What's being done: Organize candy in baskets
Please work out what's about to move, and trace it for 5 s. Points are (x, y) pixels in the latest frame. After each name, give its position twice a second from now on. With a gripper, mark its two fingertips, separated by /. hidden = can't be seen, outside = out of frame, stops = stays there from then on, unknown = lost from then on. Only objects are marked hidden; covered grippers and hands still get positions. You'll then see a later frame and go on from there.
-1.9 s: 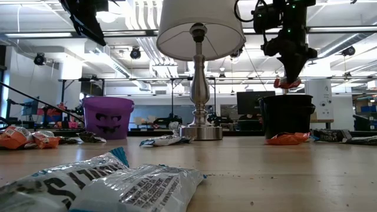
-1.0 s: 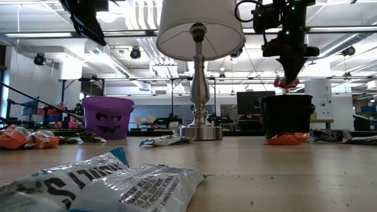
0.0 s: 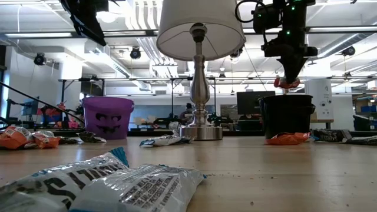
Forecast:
robot's right gripper: (291, 83)/(291, 83) (293, 84)/(293, 84) (291, 84)/(295, 83) (285, 81)/(289, 81) (280, 81)/(283, 81) (294, 74)/(298, 74) (312, 59)/(316, 60) (341, 70)/(346, 71) (339, 102)/(344, 102) (344, 109)/(350, 109) (340, 124)/(347, 123)

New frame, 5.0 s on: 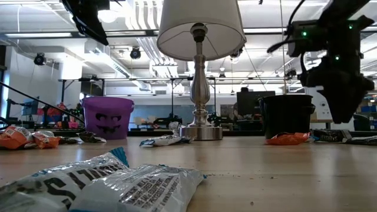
brown Hershey's chocolate bar: (331, 135) (330, 135) (328, 135) (323, 115) (312, 78) (277, 41) (239, 14) (212, 1) (199, 1) hidden hidden
dark candy packet: (363, 141) (363, 141) (364, 141) (371, 142) (376, 143) stops
robot's left gripper: (107, 43)/(105, 38) (107, 43)/(105, 38) (107, 43)/(105, 38) (105, 44)/(103, 38) (108, 33)/(105, 24) (108, 4)/outside (113, 1)/outside (116, 3)/outside outside outside outside
robot's right gripper: (340, 124)/(347, 123) (340, 138)/(347, 137) (340, 144)/(341, 144) (348, 121)/(348, 121) (327, 85)/(327, 85) (289, 41)/(289, 41) (213, 19)/(214, 19) outside outside outside outside

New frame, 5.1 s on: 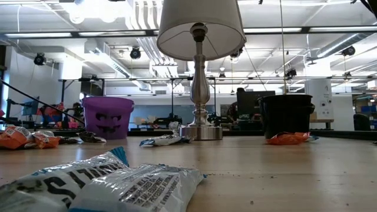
brown Hershey's chocolate bar: hidden hidden hidden hidden hidden (120, 30) (115, 53) (111, 77) hidden hidden hidden
robot's left gripper: outside outside outside outside outside (118, 29)/(117, 29) (113, 56)/(113, 56) (113, 67)/(113, 66) (106, 69)/(107, 65) (97, 62)/(97, 56) (94, 52)/(92, 47)
robot's right gripper: outside outside outside outside outside (186, 2)/(195, 15) (232, 49)/(236, 54) (253, 74)/(255, 75) (250, 67)/(252, 69) (259, 59)/(263, 64) (312, 39)/(331, 43)

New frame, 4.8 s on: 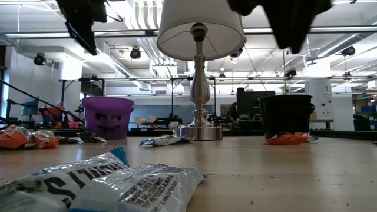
robot's left gripper: (94, 54)/(94, 49) (94, 51)/(92, 47) (93, 48)/(91, 43) (93, 48)/(91, 43) (94, 48)/(92, 43) (95, 48)/(93, 43) (95, 48)/(93, 43) (95, 47)/(94, 43) (112, 21)/(106, 10) outside outside
robot's right gripper: (287, 48)/(297, 53) outside outside outside outside outside outside outside outside (233, 7)/(233, 8) outside

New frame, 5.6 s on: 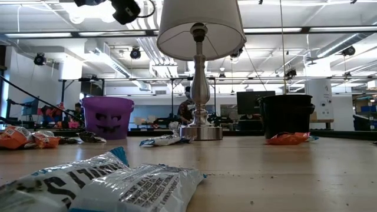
orange candy packet: hidden hidden hidden hidden (226, 2) (243, 4) (286, 17) (301, 40) (297, 58) (292, 69) hidden
robot's left gripper: outside outside outside outside outside (119, 3)/outside (119, 23)/(114, 18) (109, 39)/(108, 39) (109, 37)/(109, 38) (105, 38)/(105, 40) (104, 37)/(104, 41)
robot's right gripper: outside outside outside outside (219, 0)/(220, 1) (237, 5)/(238, 5) (281, 19)/(282, 19) (299, 43)/(299, 43) (289, 58)/(289, 58) (280, 70)/(280, 70) (274, 62)/(280, 62)

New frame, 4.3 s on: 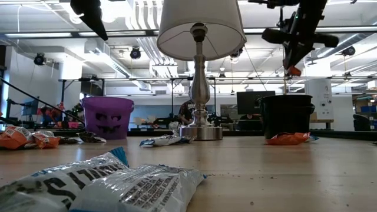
robot's left gripper: (106, 39)/(106, 40) (105, 38)/(104, 41) (105, 38)/(105, 42) (106, 40)/(107, 44) (91, 53)/(91, 48) (72, 64)/(68, 51) (68, 89)/(54, 78) (58, 109)/(41, 101) (54, 125)/(37, 118) (52, 138)/(34, 132) (51, 148)/(36, 147)
robot's right gripper: (288, 69)/(288, 69) (275, 64)/(279, 64) (281, 58)/(288, 59) (304, 49)/(310, 52) (313, 50)/(319, 53) (311, 52)/(318, 54) stops

